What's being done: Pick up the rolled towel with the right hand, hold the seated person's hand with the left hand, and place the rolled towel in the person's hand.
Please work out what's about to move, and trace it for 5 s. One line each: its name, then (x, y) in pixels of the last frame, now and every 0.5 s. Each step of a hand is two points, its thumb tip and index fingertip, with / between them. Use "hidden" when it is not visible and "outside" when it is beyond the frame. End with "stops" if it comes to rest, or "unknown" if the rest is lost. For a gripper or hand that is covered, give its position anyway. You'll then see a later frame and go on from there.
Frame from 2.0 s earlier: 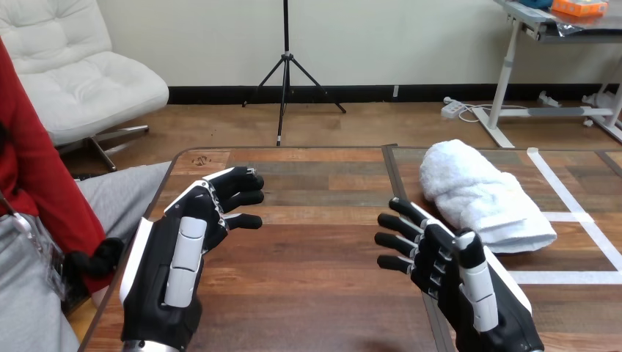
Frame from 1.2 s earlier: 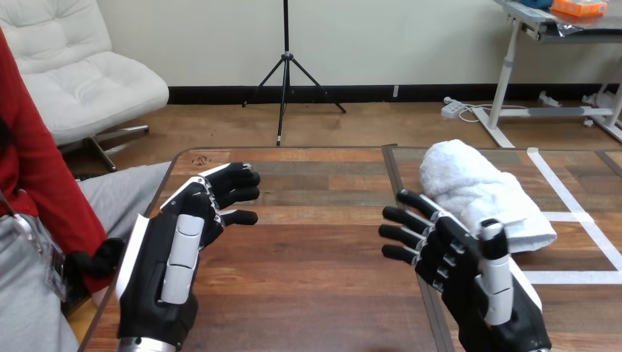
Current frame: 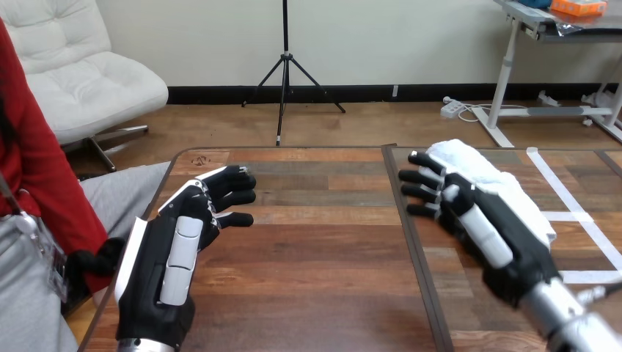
right robot hand: (449, 182)/(410, 157) (433, 175)/(421, 135) (431, 145)/(430, 113) (431, 135)/(441, 105) (431, 125)/(452, 97) (431, 121)/(464, 93) (433, 139)/(475, 107) (435, 156)/(485, 120) (433, 180)/(490, 140) (430, 199)/(486, 152) (431, 209)/(484, 164)

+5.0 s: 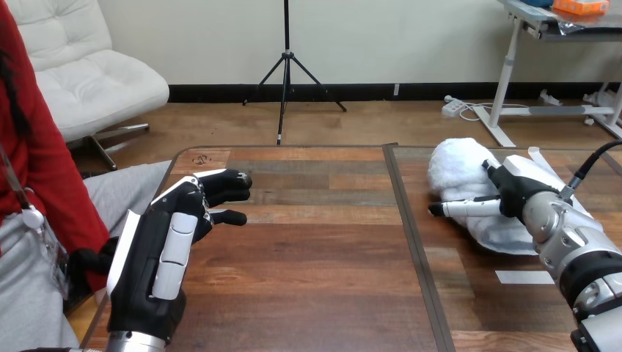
rolled white towel: (491, 198) (489, 199) (482, 202) (480, 210) (478, 217) (477, 219) (477, 219) (477, 219) (478, 219) (479, 226) (479, 232)
left robot hand: (191, 193)/(249, 180) (191, 193)/(249, 180) (190, 191)/(247, 177) (187, 190)/(244, 177) (184, 189)/(242, 177) (181, 189)/(238, 177) (175, 188)/(233, 176) (176, 188)/(235, 177) stops
right robot hand: (431, 209)/(484, 164) (428, 209)/(482, 165) (426, 200)/(471, 171) (433, 208)/(466, 182) (441, 216)/(461, 192) (446, 222)/(460, 195) (446, 224)/(460, 196) (440, 223)/(458, 193) (435, 216)/(457, 190) (431, 212)/(456, 190) (432, 208)/(456, 188)

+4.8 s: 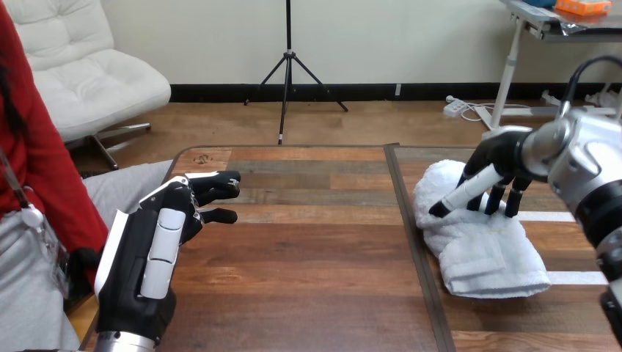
left robot hand: (178, 191)/(237, 179) (179, 193)/(237, 183) (178, 199)/(236, 193) stops
right robot hand: (431, 211)/(457, 190) (433, 204)/(454, 185) (433, 206)/(455, 186) (428, 192)/(449, 171) (422, 178)/(443, 156) (426, 153)/(467, 116) (432, 125)/(497, 71) (433, 112)/(518, 45) (422, 138)/(509, 81) (413, 166)/(501, 117) (412, 197)/(497, 156)

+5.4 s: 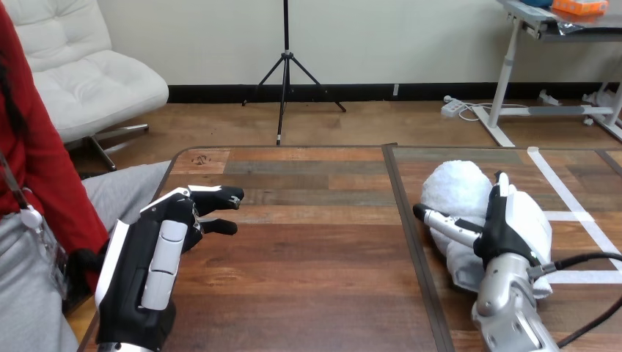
rolled white towel: (483, 230) (483, 230) (484, 230) (485, 230) (482, 230) (475, 232) (467, 233) (462, 231) (456, 229) (450, 228) (448, 215)
left robot hand: (181, 201)/(241, 195) (181, 201)/(242, 195) (180, 201)/(241, 196) (179, 201)/(240, 197) (176, 201)/(237, 196) (172, 200)/(233, 194) (168, 199)/(228, 192) (166, 199)/(224, 191) (164, 199)/(220, 191) (161, 199)/(216, 191) (174, 206)/(198, 186)
right robot hand: (415, 209)/(500, 175) (414, 204)/(500, 172) (416, 213)/(499, 175) (418, 221)/(499, 179) (421, 229)/(492, 182) (425, 235)/(481, 186) (430, 242)/(469, 191) (423, 237)/(467, 189) (417, 232)/(465, 188) (410, 227)/(463, 187) (413, 211)/(471, 177)

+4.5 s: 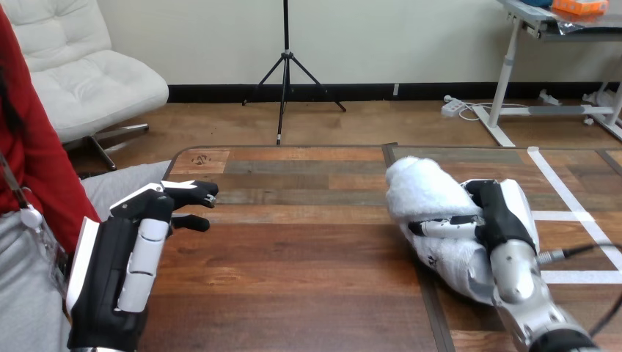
rolled white towel: (450, 228) (448, 215) (451, 199) (466, 181) (478, 176) (480, 180) (478, 183) stops
left robot hand: (161, 199)/(216, 191) (174, 206)/(198, 186) (191, 216)/(184, 181) (213, 238)/(181, 178) (223, 258)/(180, 177) (226, 269)/(186, 177) (226, 281)/(197, 186) (220, 300)/(209, 204) (215, 314)/(217, 219) (210, 311)/(215, 221) (205, 309)/(213, 224)
right robot hand: (410, 227)/(463, 187) (413, 211)/(471, 177) (421, 195)/(484, 163) (437, 180)/(503, 146) (448, 175)/(516, 143) (451, 178)/(519, 147) (450, 181)/(518, 150) stops
person's hand: outside outside outside (229, 243)/(225, 247) (252, 238)/(245, 240) (253, 237)/(246, 240) (253, 237)/(246, 239) (255, 239)/(245, 239) (257, 241)/(244, 239) (261, 244)/(243, 240) (264, 247)/(243, 241)

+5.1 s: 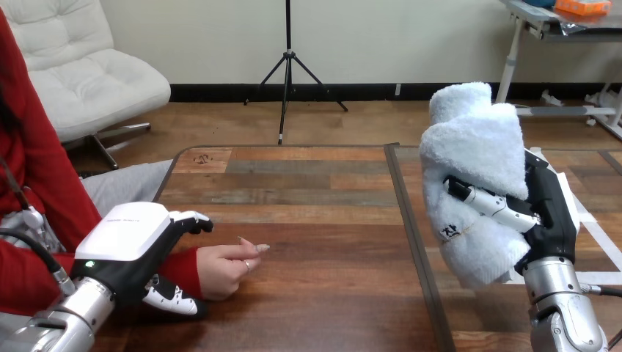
left robot hand: (204, 310)/(211, 226) (200, 315)/(205, 234) (200, 308)/(204, 231) (200, 306)/(204, 233) (200, 306)/(206, 238) (199, 306)/(204, 242) (198, 306)/(201, 243) (199, 303)/(199, 244) (200, 298)/(198, 244) stops
right robot hand: (446, 183)/(515, 153) (446, 183)/(515, 152) (447, 180)/(516, 148) (447, 179)/(516, 147) (447, 179)/(516, 147) (449, 177)/(518, 145) (451, 174)/(521, 142) (452, 173)/(522, 141) (453, 173)/(523, 141) (448, 175)/(519, 142) (442, 181)/(512, 145)
person's hand: (264, 247)/(243, 241) (271, 253)/(248, 241) (277, 260)/(254, 245) (281, 263)/(259, 247) (283, 264)/(262, 247) (284, 264)/(263, 247) (285, 263)/(263, 247) (284, 263)/(263, 248) (284, 263)/(262, 249) (282, 259)/(262, 248) (281, 256)/(263, 248)

